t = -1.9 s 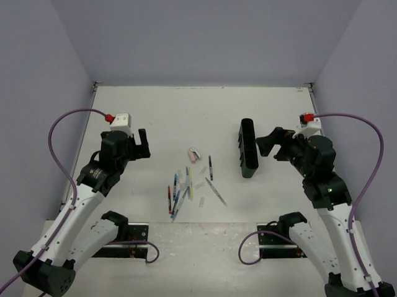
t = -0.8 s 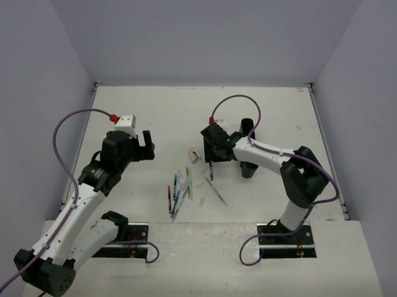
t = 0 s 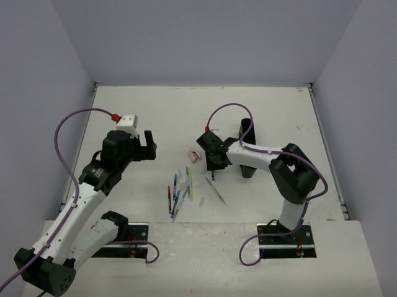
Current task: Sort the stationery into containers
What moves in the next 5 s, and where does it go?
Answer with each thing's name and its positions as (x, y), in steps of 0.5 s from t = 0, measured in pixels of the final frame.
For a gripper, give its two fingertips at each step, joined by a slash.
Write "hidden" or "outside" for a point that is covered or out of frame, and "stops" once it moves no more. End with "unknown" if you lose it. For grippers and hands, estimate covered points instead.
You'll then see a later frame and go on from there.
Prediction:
purple pen: (212, 168) (212, 168) (237, 146) (252, 142) (253, 145) (239, 148) (217, 152) (200, 155) (199, 151) (198, 148) (198, 148)
clear pen cap: (203, 170) (203, 170) (203, 170) (203, 170) (203, 170) (201, 159) (196, 139) (192, 123) stops
robot's left gripper: (133, 145)/(155, 145) (133, 146)/(156, 146) (179, 139)/(201, 144) (205, 166)/(211, 169) (202, 168)/(207, 171) (203, 168)/(204, 168) (201, 142)/(202, 142) (191, 122)/(192, 122) stops
robot's right gripper: (211, 168)/(215, 168) (214, 169)/(214, 169) (234, 142)/(235, 142) (257, 144)/(257, 144) (253, 148)/(253, 148) (250, 149)/(251, 149) (223, 159)/(223, 159) (199, 156)/(199, 156) (199, 153)/(199, 153) stops

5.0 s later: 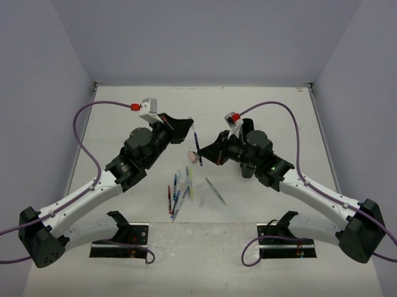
purple pen: (198, 148) (198, 146) (198, 145) (197, 140) (196, 136) (196, 131) stops
clear pen cap: (192, 123) (193, 125) (194, 126) (192, 122) (192, 118) (192, 114) (193, 110) (194, 111) (195, 112) (194, 113) (189, 111)
robot's left gripper: (190, 120)/(191, 119) (192, 122)/(193, 122) (194, 124)/(194, 124) (192, 120)/(192, 120) (192, 122)/(195, 121) (195, 122)/(196, 122) (199, 122)/(201, 123) (185, 104)/(203, 116) (196, 104)/(204, 109) (201, 109)/(202, 109) (197, 105)/(198, 106)
robot's right gripper: (198, 151)/(199, 151) (198, 149)/(198, 149) (199, 148)/(199, 148) (198, 142)/(198, 142) (194, 134)/(195, 134) (194, 133)/(194, 132) (186, 136)/(186, 135) (188, 136)/(188, 135) (189, 139)/(189, 138) (189, 139)/(190, 139) (187, 135)/(188, 134)

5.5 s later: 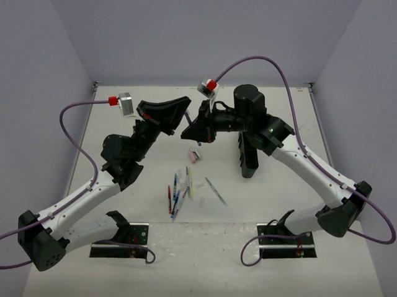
purple pen: (193, 128) (197, 132) (204, 129) (233, 120) (250, 111) (251, 112) (250, 115) (247, 126) stops
clear pen cap: (185, 110) (194, 114) (205, 113) (235, 107) (253, 100) (255, 100) (253, 104) (249, 120) stops
robot's left gripper: (193, 103)/(193, 103) (203, 107)/(203, 107) (208, 112)/(212, 117) (177, 98)/(199, 105) (158, 115)/(182, 122) (152, 130)/(175, 137) (148, 135)/(171, 143) (146, 137)/(170, 143) (142, 147)/(166, 149) (145, 157)/(168, 161) (148, 158)/(171, 163)
robot's right gripper: (182, 132)/(182, 131) (185, 135)/(185, 134) (189, 135)/(189, 134) (219, 126)/(220, 126) (244, 113)/(245, 113) (247, 114)/(248, 114) (247, 114)/(249, 114) (245, 114)/(254, 115) (221, 144)/(238, 140) (216, 184)/(224, 181) (217, 190)/(221, 188)

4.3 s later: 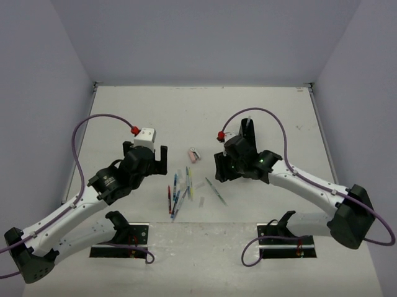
green pen: (216, 191) (217, 191) (219, 191) (221, 189) (229, 170) (237, 167) (238, 167) (238, 167) stops
robot's left gripper: (142, 156)/(165, 159) (147, 158)/(170, 163) (149, 158)/(171, 163) (154, 157)/(176, 164) (186, 162)/(203, 176) (176, 159)/(197, 168) (171, 167)/(185, 165) (175, 179)/(178, 179) stops
robot's right gripper: (217, 177)/(225, 174) (216, 189)/(221, 186) (216, 192)/(220, 190) (221, 189)/(221, 189) (231, 170)/(231, 170) (236, 167)/(237, 167) (238, 167)/(238, 167) (238, 167)/(238, 167) stops

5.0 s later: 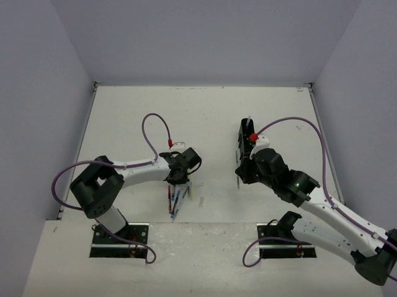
green pen: (238, 170) (225, 173) (213, 176) (204, 176) (203, 173) (204, 173) (205, 171) (204, 168) (203, 162) stops
clear pen cap: hidden hidden hidden (197, 142) (201, 145) (203, 147) (204, 148) (203, 147) (202, 145) stops
robot's left gripper: (177, 180)/(179, 180) (178, 179)/(179, 179) (184, 161)/(185, 160) (200, 144)/(200, 144) (201, 146)/(202, 147) (203, 148)/(203, 148) (203, 150)/(204, 150) (204, 151)/(204, 151) (202, 148)/(202, 148) (203, 149)/(204, 152) (203, 151)/(203, 152)
robot's right gripper: (237, 170)/(238, 170) (237, 170)/(237, 170) (218, 176)/(219, 176) (203, 176)/(203, 175) (202, 174)/(202, 174) (203, 174)/(204, 174) (204, 173)/(204, 173) (204, 169)/(204, 169) (202, 163)/(202, 163) (201, 162)/(202, 162) (199, 164)/(199, 162)

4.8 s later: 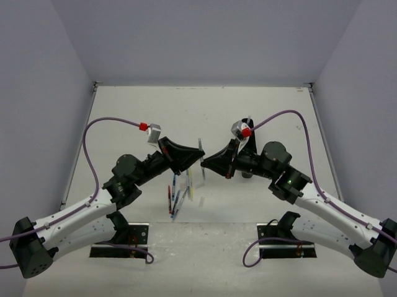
green pen: (202, 160) (202, 161) (202, 162) (202, 162) (203, 163) (197, 158) (195, 150) (207, 149) (224, 150) (241, 152) (246, 153)
clear pen cap: (200, 144) (200, 145) (200, 145) (200, 145) (200, 146) (192, 143) (194, 135) (207, 135) (224, 140) (241, 144) (245, 146)
robot's left gripper: (203, 151)/(203, 151) (202, 151)/(202, 152) (194, 138)/(204, 153) (200, 135)/(205, 140) (206, 142)/(206, 142) (198, 139)/(198, 139) (197, 131)/(198, 131) (169, 117)/(191, 118) (155, 139)/(179, 137) (160, 148)/(183, 148) (186, 150)/(207, 147)
robot's right gripper: (201, 162)/(202, 162) (193, 168)/(193, 165) (193, 167)/(193, 167) (195, 169)/(195, 168) (196, 169)/(196, 168) (192, 163)/(192, 162) (186, 158)/(186, 157) (216, 142)/(216, 142) (251, 148)/(251, 148) (250, 151)/(257, 151) (254, 139)/(266, 141)

